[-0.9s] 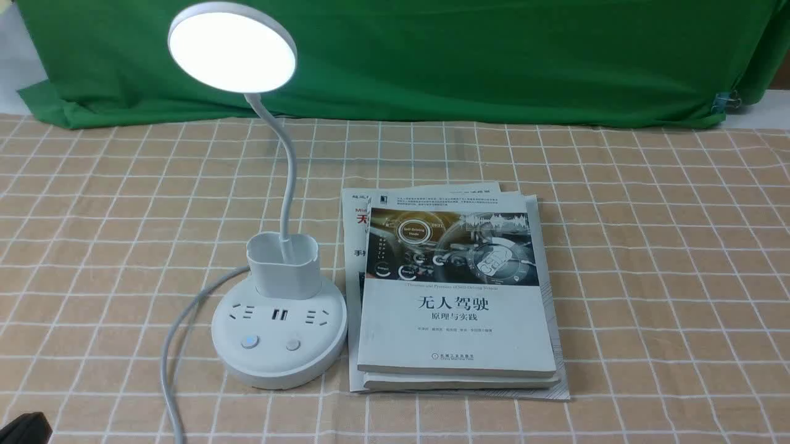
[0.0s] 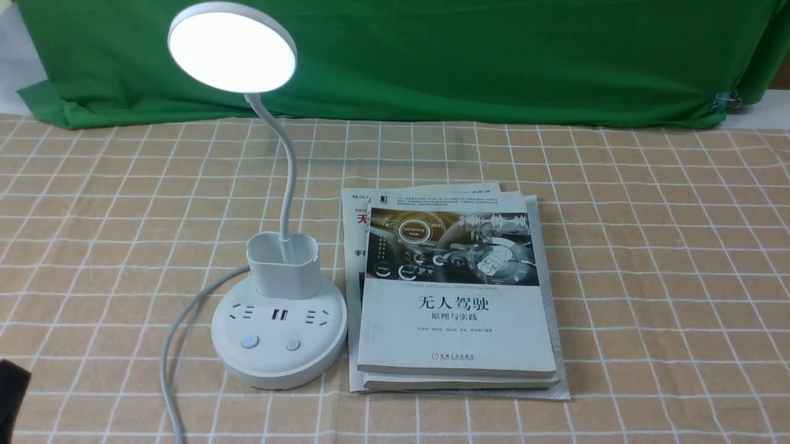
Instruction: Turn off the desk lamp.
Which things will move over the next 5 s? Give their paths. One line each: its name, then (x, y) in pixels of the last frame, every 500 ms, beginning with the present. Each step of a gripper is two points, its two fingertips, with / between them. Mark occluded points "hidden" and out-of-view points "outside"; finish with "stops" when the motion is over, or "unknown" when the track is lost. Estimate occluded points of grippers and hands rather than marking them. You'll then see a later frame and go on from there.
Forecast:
robot's left gripper: outside outside (147, 359)/(148, 359) (273, 334)/(274, 334) (292, 344)/(292, 344) (290, 346)/(291, 346) (296, 349)/(296, 349) (296, 342)/(297, 342) (285, 342)/(286, 342) (210, 353)/(211, 353) (175, 390)/(176, 390)

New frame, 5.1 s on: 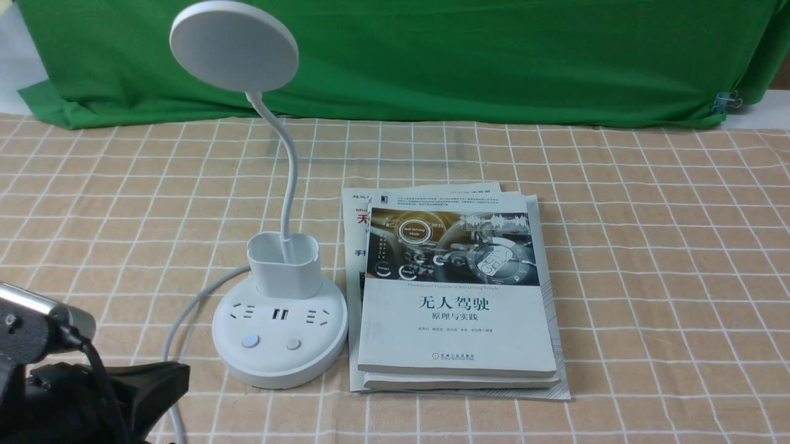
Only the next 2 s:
robot's left gripper: (173, 382)/(174, 383) (0, 368)/(1, 368) (14, 431)/(15, 431) stops

